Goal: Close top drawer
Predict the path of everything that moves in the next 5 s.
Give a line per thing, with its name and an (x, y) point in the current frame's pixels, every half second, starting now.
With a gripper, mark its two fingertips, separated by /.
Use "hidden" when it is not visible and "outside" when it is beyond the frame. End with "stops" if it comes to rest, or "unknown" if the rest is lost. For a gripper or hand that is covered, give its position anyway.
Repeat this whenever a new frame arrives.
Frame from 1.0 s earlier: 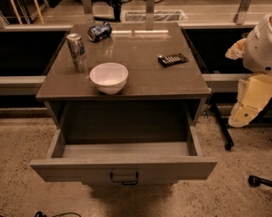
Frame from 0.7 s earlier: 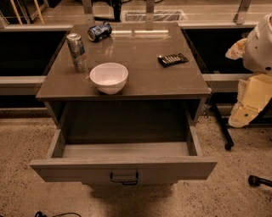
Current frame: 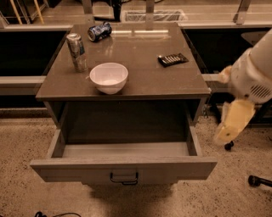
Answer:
gray top drawer with black handle: (124, 142) (124, 142) (124, 142) (124, 142) (124, 142) (124, 139) (124, 130) stops
white robot gripper with yellow fingers: (218, 78)/(217, 141) (194, 124)/(193, 160) (182, 147)/(181, 168) (176, 159)/(176, 172) (170, 171)/(170, 176) (170, 165)/(174, 183) (173, 144)/(182, 204) (169, 149)/(178, 200) (163, 157)/(166, 183) (162, 157)/(164, 172) (161, 156)/(162, 161)

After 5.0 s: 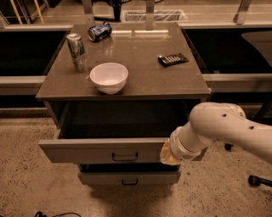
gray top drawer with black handle: (124, 129) (124, 129) (124, 127) (124, 121) (125, 119) (125, 119) (125, 119) (125, 119) (125, 119) (125, 117) (125, 115)
white robot gripper with yellow fingers: (161, 156)/(162, 161) (161, 156)/(162, 160) (160, 149)/(162, 168) (162, 134)/(165, 179) (160, 134)/(163, 178) (158, 141)/(160, 161) (159, 145)/(159, 150) (158, 143)/(159, 149) (158, 140)/(159, 154) (159, 134)/(161, 160) (160, 129)/(162, 166)

